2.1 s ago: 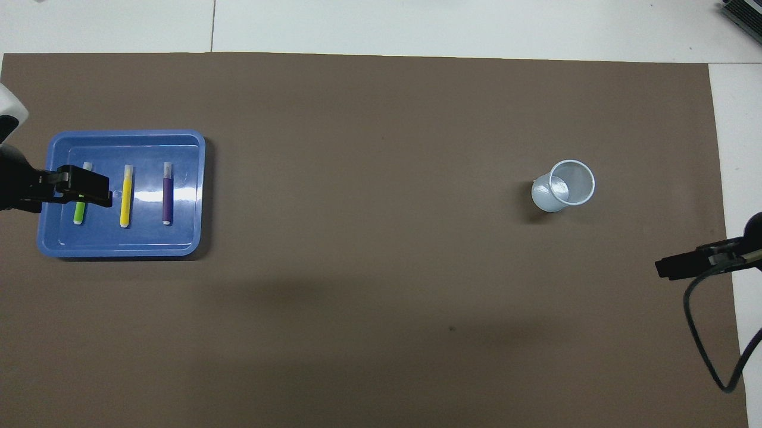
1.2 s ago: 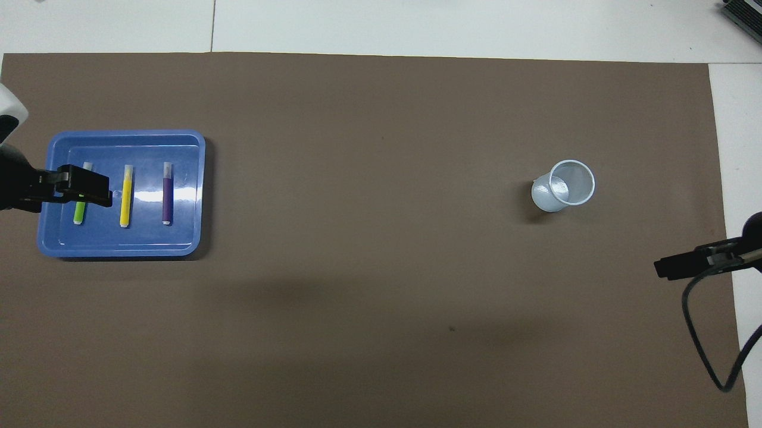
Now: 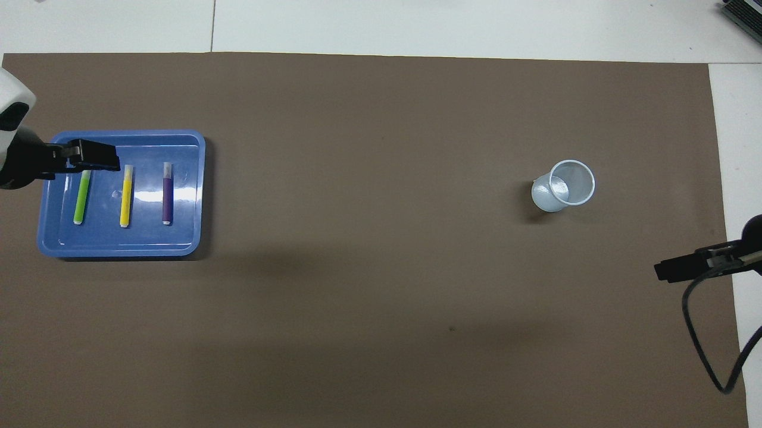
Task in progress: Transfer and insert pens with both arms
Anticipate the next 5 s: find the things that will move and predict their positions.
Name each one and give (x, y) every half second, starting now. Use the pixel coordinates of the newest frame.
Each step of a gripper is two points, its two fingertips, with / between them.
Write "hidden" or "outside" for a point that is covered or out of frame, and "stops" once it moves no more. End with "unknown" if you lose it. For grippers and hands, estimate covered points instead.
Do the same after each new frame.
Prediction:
purple pen: (167, 194) (167, 194) (167, 194) (167, 194) (167, 194) (167, 194) (169, 194) (169, 187) (169, 173) (200, 165) (248, 168)
robot's left gripper: (112, 162)/(49, 170) (141, 172)/(86, 179) (166, 175)/(119, 179) (157, 187)/(112, 192) (176, 194)/(134, 199) (184, 196)/(148, 200) (181, 198)/(160, 200) (176, 197)/(168, 198) (167, 174)/(159, 176) (203, 164)/(196, 168) (256, 167)/(251, 173)
robot's right gripper: (720, 258)/(661, 271) (720, 257)/(661, 270) (725, 258)/(666, 271) (749, 262)/(690, 270) (749, 263)/(690, 271) (748, 259)/(688, 268) (749, 259)/(689, 268) (749, 259)/(690, 268) (753, 260)/(693, 267) (755, 260)/(695, 267) (728, 232)/(673, 239)

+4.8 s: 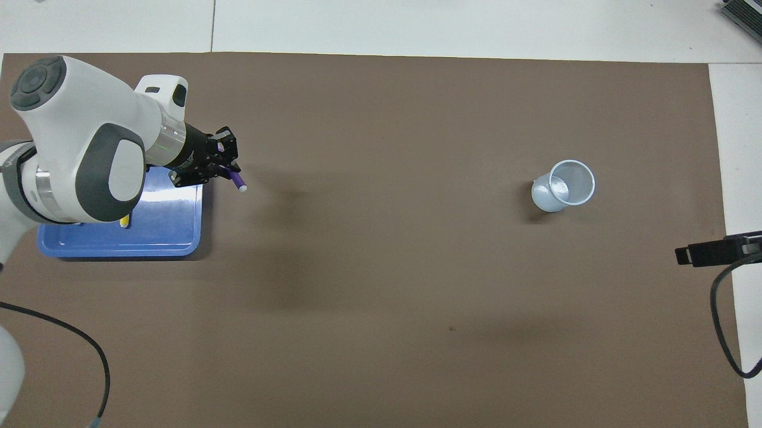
purple pen: (224, 165) (280, 173) (350, 183) (413, 189) (461, 189) (462, 176) (469, 174) (474, 174) (475, 171) (477, 166) (478, 164)
robot's left gripper: (233, 166)/(226, 171) (292, 170)/(287, 177) (363, 177)/(360, 186) (426, 187)/(425, 196) (469, 181)/(470, 191) (467, 166)/(468, 176) (474, 162)/(475, 172) (479, 165)/(480, 175) (479, 162)/(480, 172) (481, 155)/(482, 165) (482, 154)/(483, 164)
robot's right gripper: (739, 250)/(682, 258) (712, 221)/(662, 227) (633, 181)/(600, 175) (548, 152)/(521, 141) (513, 152)/(483, 147) (518, 160)/(490, 156) (512, 158)/(489, 156) (503, 157)/(484, 156) (501, 159)/(485, 159) stops

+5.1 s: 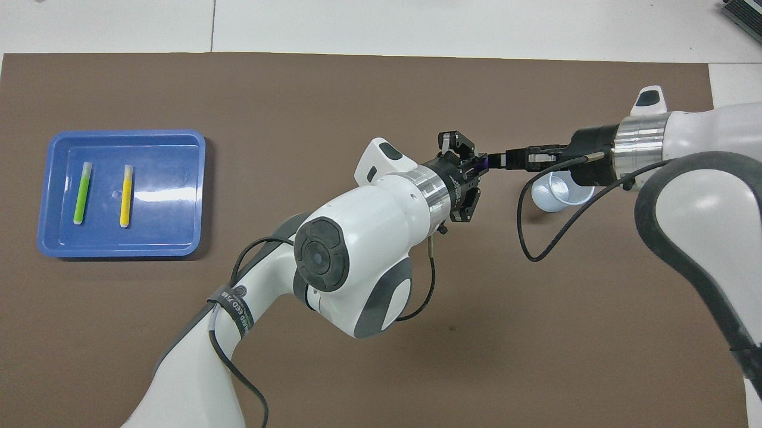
purple pen: (479, 164) (496, 160) (521, 162) (565, 171) (593, 175) (588, 176) (578, 173) stops
robot's left gripper: (482, 154)/(483, 164) (485, 153)/(486, 164) (479, 137)/(485, 183) (424, 100)/(437, 155) (412, 89)/(427, 145) (370, 91)/(370, 147) (313, 110)/(293, 158) (231, 142)/(188, 166) (202, 151)/(153, 164) (148, 155)/(98, 158) (136, 158)/(88, 158)
robot's right gripper: (497, 161)/(490, 161) (501, 160)/(494, 160) (535, 155)/(527, 156) (600, 165)/(591, 167) (613, 167)/(603, 170) (608, 167)/(599, 170) (595, 165)/(586, 168) (613, 161)/(582, 168) (662, 161)/(612, 171) (703, 178)/(647, 188) (700, 185)/(644, 195)

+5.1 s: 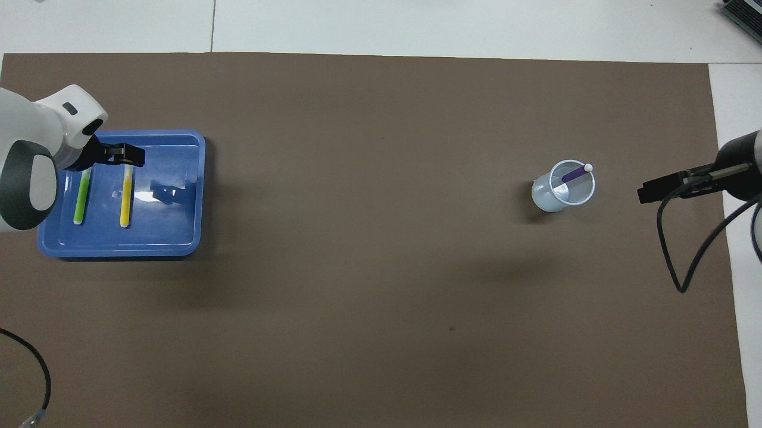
yellow pen: (126, 196) (126, 196) (126, 196) (126, 196) (126, 196) (131, 196) (120, 188) (144, 169) (200, 159) (271, 162) (345, 167)
robot's left gripper: (137, 159)/(89, 159) (141, 170)/(96, 170) (142, 181)/(102, 180) (141, 186)/(109, 185) (140, 187)/(114, 187) (134, 186)/(126, 186) (124, 179)/(115, 178) (148, 156)/(139, 158) (192, 144)/(186, 150) (268, 152)/(263, 160) (338, 157)/(335, 167)
robot's right gripper: (699, 185)/(643, 195) (698, 186)/(642, 196) (698, 188)/(642, 198) (698, 188)/(642, 198) (698, 188)/(642, 198) (697, 189)/(642, 199) (697, 189)/(642, 199) (697, 189)/(641, 199) (696, 189)/(641, 199) (696, 190)/(641, 200) (661, 181)/(620, 182)

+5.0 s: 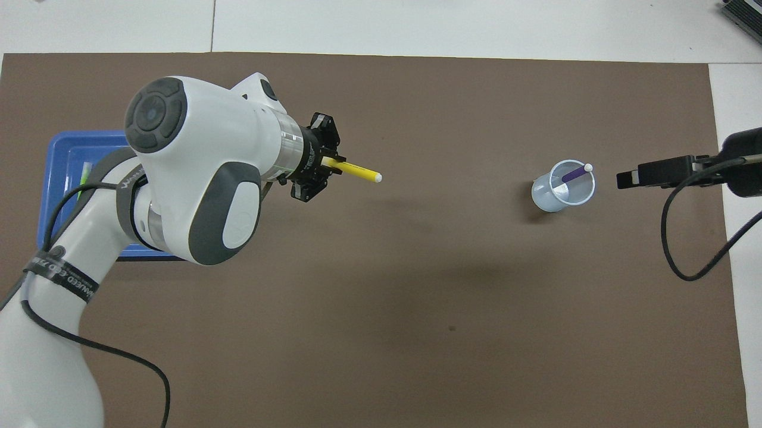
yellow pen: (344, 166) (411, 177) (447, 178) (462, 173) (461, 168) (462, 166) (464, 165) (470, 163) (483, 161) (516, 162) (576, 169)
robot's left gripper: (337, 157)/(334, 167) (404, 170)/(404, 180) (446, 177)/(448, 187) (450, 163)/(452, 174) (451, 160)/(453, 171) (452, 158)/(455, 169) (452, 157)/(454, 168) (453, 156)/(455, 167) (458, 155)/(460, 167) (423, 152)/(426, 172) (356, 147)/(353, 167)
robot's right gripper: (662, 182)/(621, 182) (561, 156)/(526, 154) (521, 156)/(486, 153) (505, 164)/(481, 162) (499, 164)/(479, 162) (487, 160)/(468, 159) (487, 156)/(476, 155) (484, 155)/(476, 154) (502, 152)/(494, 152) (534, 152)/(525, 152) (592, 158)/(582, 160)

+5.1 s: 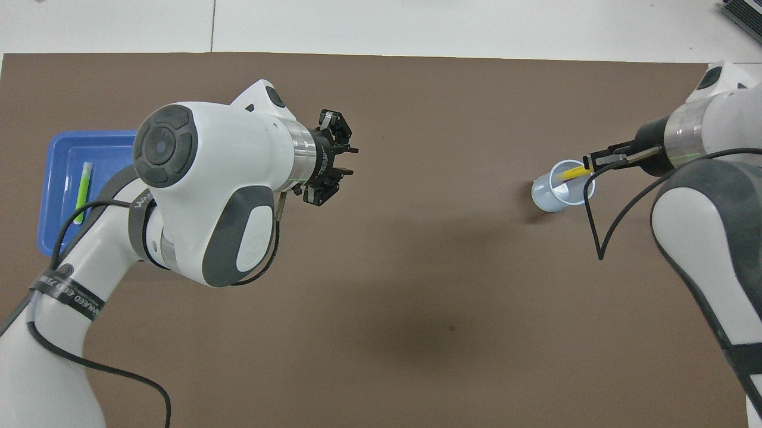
yellow pen: (583, 170) (586, 181) (590, 182) (581, 185) (570, 186) (561, 182) stops
robot's left gripper: (352, 147)/(348, 167) (286, 131)/(272, 157) (235, 123)/(205, 164) (197, 137)/(157, 166) (133, 145)/(84, 159) (104, 158)/(52, 157) (97, 161)/(50, 154) (107, 169)/(63, 162) (111, 181)/(68, 176) (106, 179)/(82, 176) (97, 178)/(88, 177)
robot's right gripper: (598, 159)/(588, 161) (599, 170)/(590, 172) (604, 168)/(594, 170) (601, 167)/(582, 172) (659, 156)/(609, 167) (703, 163)/(647, 173) (713, 170)/(655, 180) (711, 171)/(653, 182) stops

